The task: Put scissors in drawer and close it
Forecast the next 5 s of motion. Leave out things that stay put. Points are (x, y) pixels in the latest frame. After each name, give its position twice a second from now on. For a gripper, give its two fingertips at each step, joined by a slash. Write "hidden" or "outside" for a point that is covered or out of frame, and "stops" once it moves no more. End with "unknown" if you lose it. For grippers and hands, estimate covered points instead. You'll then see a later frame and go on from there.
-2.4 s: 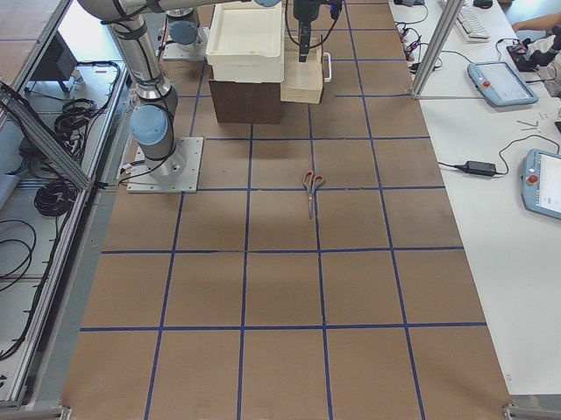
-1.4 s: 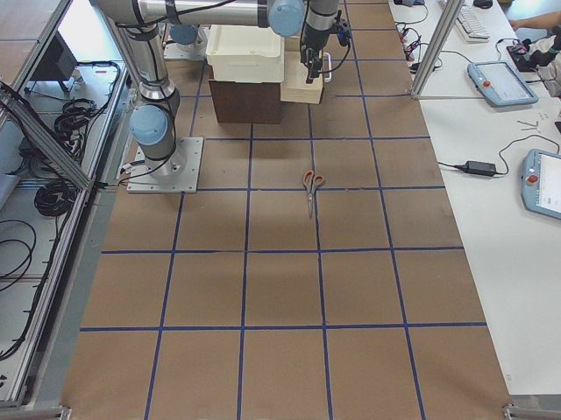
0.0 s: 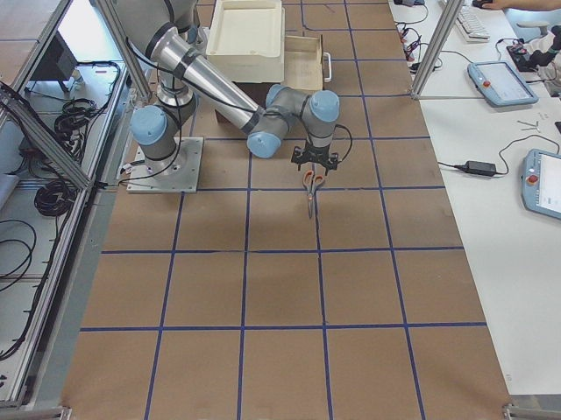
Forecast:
orange-handled scissors: (312, 188) (312, 188) (312, 188) (314, 188) (318, 188) (330, 162) (324, 109) (314, 53) (310, 49) (306, 55) (303, 61)
robot's right gripper: (301, 169)/(326, 173) (302, 188)/(326, 187) (301, 193)/(324, 191) (305, 194)/(319, 193) (311, 193)/(319, 192) (328, 163)/(336, 162) (330, 94)/(338, 93) (315, 50)/(323, 50) (302, 52)/(310, 52) (301, 57)/(308, 57) (298, 59)/(306, 60)

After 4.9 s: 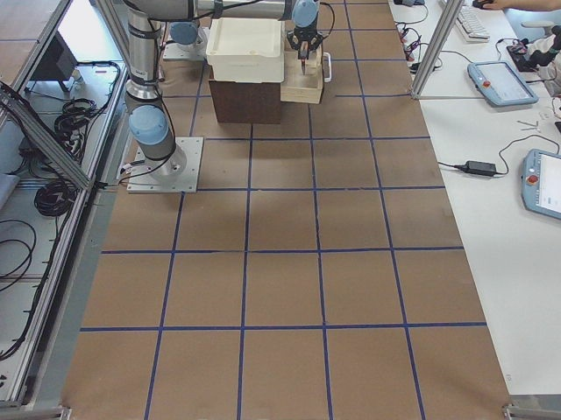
robot's left gripper: outside outside outside outside outside outside outside outside outside outside (339, 9)/(342, 19)
robot's right gripper: (299, 58)/(307, 59) (295, 60)/(307, 62) (301, 48)/(318, 50) (306, 48)/(323, 53) (302, 57)/(314, 69) (299, 64)/(304, 80) (308, 53)/(309, 70) (307, 48)/(308, 64) (307, 50)/(307, 67) stops

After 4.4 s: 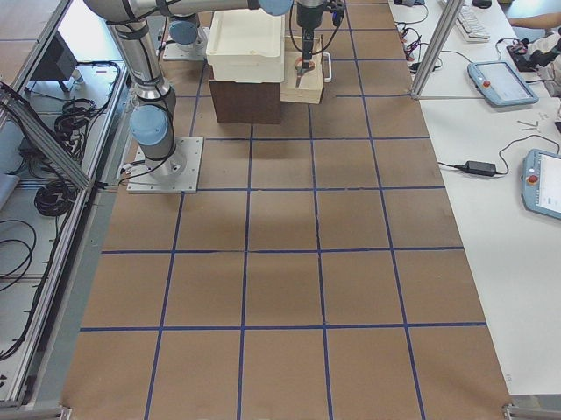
orange-handled scissors: (302, 69) (302, 69) (302, 69) (302, 69) (302, 69) (301, 69) (299, 68) (296, 67) (293, 66) (289, 66) (285, 66)
wooden drawer with white handle: (303, 69) (303, 69) (303, 69) (303, 69) (303, 69) (303, 69) (302, 68) (299, 67) (295, 66) (291, 66) (286, 66)
robot's left gripper: outside (338, 5)/(340, 14) (337, 25)/(340, 34) (329, 30)/(333, 39) (324, 32)/(328, 41) (321, 31)/(325, 41) (317, 30)/(321, 40) (313, 31)/(316, 40) (309, 32)/(313, 42) (305, 34)/(309, 44) (301, 34)/(305, 44)

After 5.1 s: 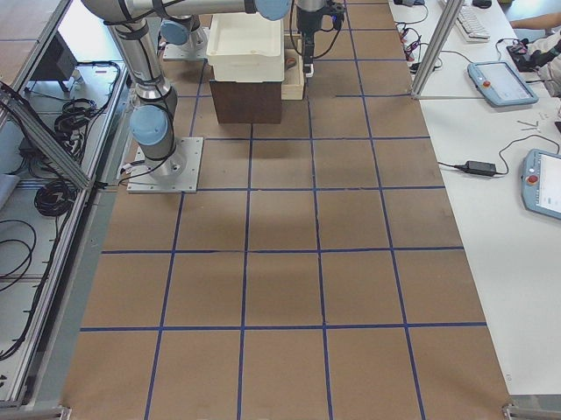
wooden drawer with white handle: (285, 66) (280, 66) (276, 66) (273, 66) (269, 66) stops
robot's left gripper: (299, 34)/(304, 44) (294, 35)/(298, 46) (289, 36)/(294, 47) (284, 36)/(289, 47) (280, 35)/(285, 48) (285, 35)/(289, 47) (304, 32)/(308, 43) (323, 21)/(326, 30) outside/(318, 7) outside/(313, 3) outside/(311, 2)

